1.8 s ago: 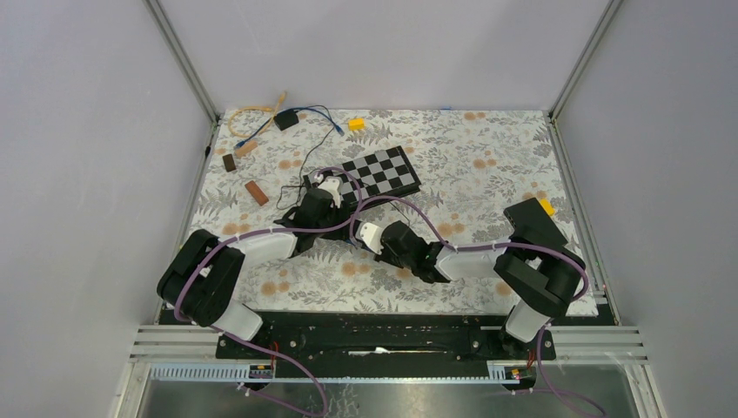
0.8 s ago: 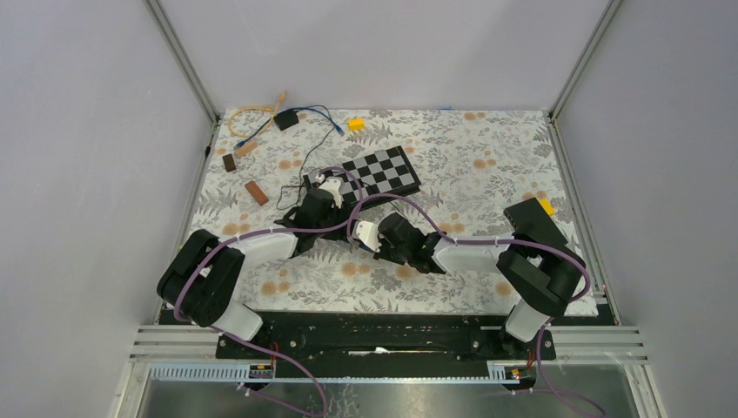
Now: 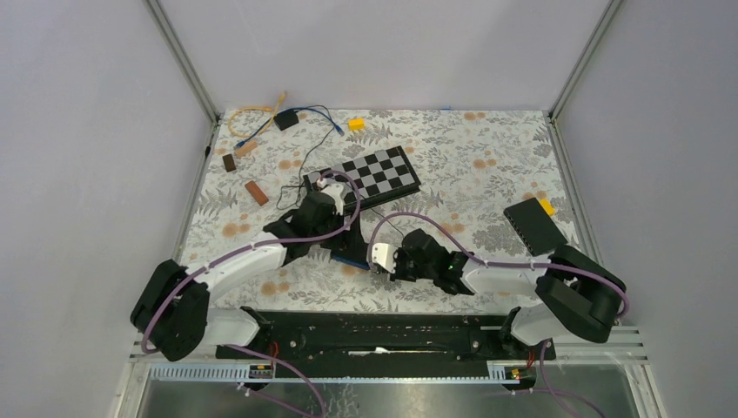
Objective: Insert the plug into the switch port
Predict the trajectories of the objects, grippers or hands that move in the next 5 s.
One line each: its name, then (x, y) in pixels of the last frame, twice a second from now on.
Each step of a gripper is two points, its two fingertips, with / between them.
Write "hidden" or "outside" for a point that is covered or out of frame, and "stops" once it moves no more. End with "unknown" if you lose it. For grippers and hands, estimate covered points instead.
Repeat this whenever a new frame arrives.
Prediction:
robot's left gripper: (337, 237)/(363, 241) (332, 220)/(361, 223) (339, 225)/(366, 228) (347, 233)/(370, 236) (351, 241)/(369, 243) (344, 251)/(361, 252) (335, 262)/(352, 262) (328, 264)/(348, 262) (332, 248)/(354, 245) (336, 244)/(356, 242) (321, 249)/(341, 245)
robot's right gripper: (390, 265)/(390, 264) (391, 271)/(392, 264) (388, 272)/(397, 254) (385, 272)/(400, 267) (375, 283)/(386, 279) (376, 273)/(384, 270) (362, 261)/(372, 257) (355, 260)/(364, 257) (360, 270)/(366, 268) (358, 277)/(360, 276) (358, 276)/(359, 276)

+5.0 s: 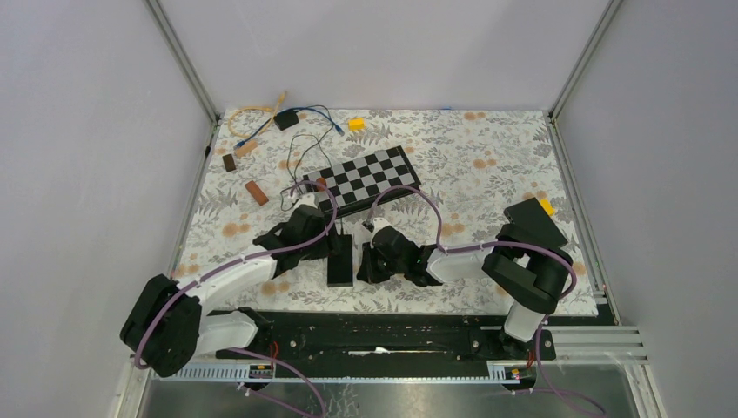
robot's left gripper: (321, 249)/(342, 244) (329, 252)/(347, 249) (332, 251)/(350, 248) (296, 216)/(327, 206) (258, 180)/(288, 165) (248, 188)/(275, 169) (273, 155)/(297, 139) (276, 138)/(301, 127) (262, 125)/(290, 118) (249, 114)/(275, 108) (251, 115)/(276, 111)
robot's right gripper: (358, 276)/(359, 276) (354, 279)/(354, 279) (350, 283)/(350, 283) (374, 272)/(374, 272) (395, 245)/(406, 243) (401, 244)/(412, 242) (400, 248)/(411, 245) (400, 248)/(412, 245) (402, 253)/(414, 250) (394, 252)/(406, 248) (391, 254)/(402, 250)

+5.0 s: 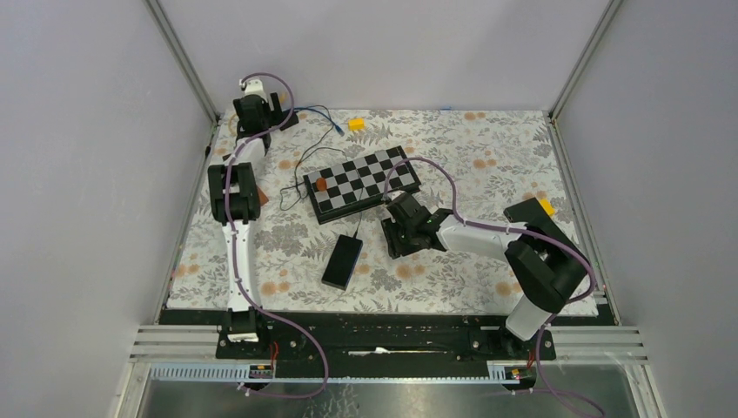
yellow ethernet cable: (254, 118) (254, 118) (254, 118) (258, 120) (270, 125) (295, 135) hidden (382, 154) (444, 204) (469, 212) (469, 212)
robot's left gripper: (251, 115)/(275, 110) (255, 109)/(280, 110) (252, 107)/(276, 111) (266, 117)/(266, 117) (284, 116)/(284, 116) (304, 110)/(304, 110) (324, 103)/(324, 103) (391, 92)/(391, 92) (448, 157)/(466, 162) (343, 119)/(371, 115) (270, 150)/(297, 143)
robot's right gripper: (391, 254)/(402, 249) (394, 256)/(406, 251) (392, 253)/(403, 249) (391, 252)/(401, 248) (393, 249)/(403, 246) (401, 241)/(411, 237) (410, 230)/(423, 226) (441, 191)/(459, 190) (465, 189)/(485, 189) (453, 195)/(474, 194) (436, 204)/(456, 201)

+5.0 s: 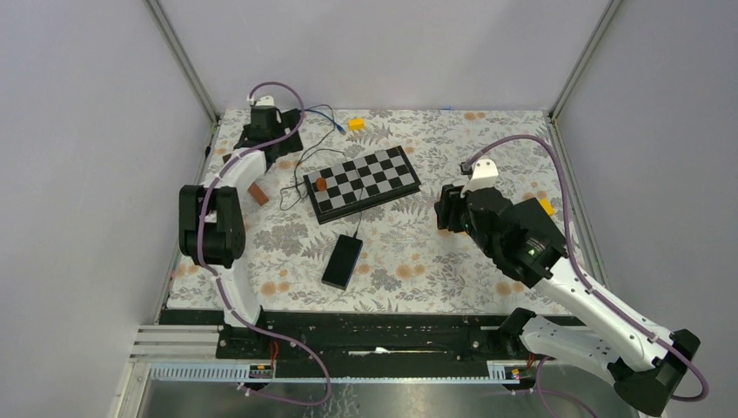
blue ethernet cable: (296, 126) (296, 126) (296, 126) (296, 126) (290, 122) (293, 122) (307, 107) (318, 101) (328, 95) (366, 66) (432, 84)
black power adapter: (289, 118) (289, 118) (289, 118) (289, 118) (289, 118) (289, 118) hidden hidden hidden (332, 147) (340, 150)
robot's left gripper: (269, 151)/(296, 143) (239, 163)/(264, 154) (245, 170)/(268, 163) (253, 163)/(262, 161) (260, 161)/(260, 161) (272, 162)/(273, 162) (295, 136)/(296, 136) (309, 125)/(309, 125) (323, 101)/(323, 101) (334, 75)/(335, 75) (386, 118)/(386, 119)

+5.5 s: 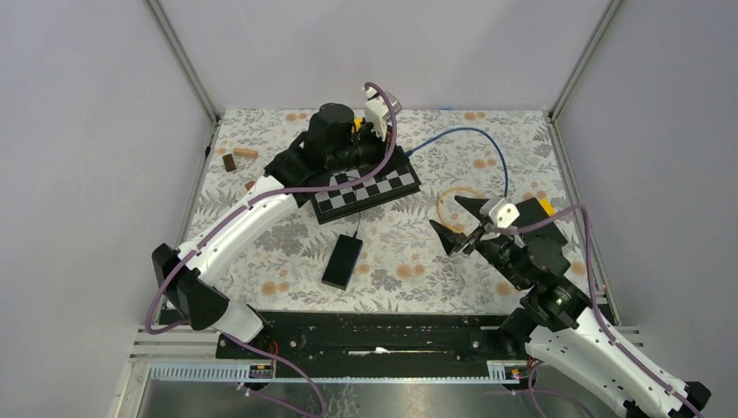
blue ethernet cable: (467, 156) (466, 196) (458, 238) (466, 253) (465, 254) (464, 246) (463, 254) (458, 255) (465, 242) (486, 216) (501, 191)
robot's left gripper: (408, 158)/(408, 159) (404, 185)/(404, 185) (401, 209)/(401, 209) (405, 219)/(405, 220) (400, 200)/(406, 223) (392, 179)/(398, 208) (391, 166)/(397, 199) (406, 173)/(405, 204) (406, 175)/(406, 209) (404, 193)/(406, 225) (408, 196)/(409, 227)
robot's right gripper: (429, 218)/(453, 196) (412, 228)/(426, 196) (409, 224)/(418, 195) (409, 218)/(411, 210) (418, 207)/(418, 207) (432, 183)/(432, 183) (436, 188)/(436, 188) (424, 199)/(424, 199) (420, 184)/(420, 184) (480, 121)/(480, 121) (536, 82)/(536, 82)

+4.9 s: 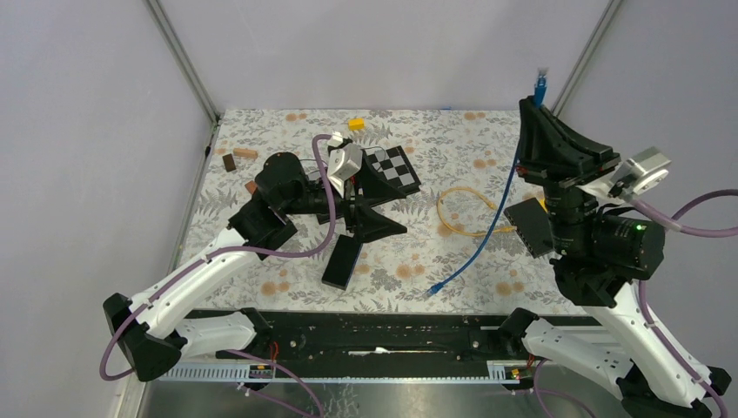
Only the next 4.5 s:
blue ethernet cable: (502, 196) (499, 174) (496, 158) (492, 155) (493, 155) (495, 155) (500, 156) (486, 174) (453, 213) (432, 239)
robot's left gripper: (407, 196)/(408, 227) (411, 195)/(412, 225) (413, 203)/(415, 231) (416, 219)/(418, 246) (417, 226)/(421, 251) (416, 232)/(419, 254) (418, 242)/(419, 250) (420, 243)/(420, 246) (405, 265)/(405, 267) (396, 273)/(396, 275)
robot's right gripper: (523, 94)/(523, 94) (530, 60)/(530, 60) (530, 51)/(530, 51) (522, 51)/(522, 51) (524, 50)/(524, 50) (526, 51)/(526, 51) (538, 52)/(538, 52) (518, 74)/(521, 75) (447, 162)/(477, 151) (409, 236)/(421, 205)

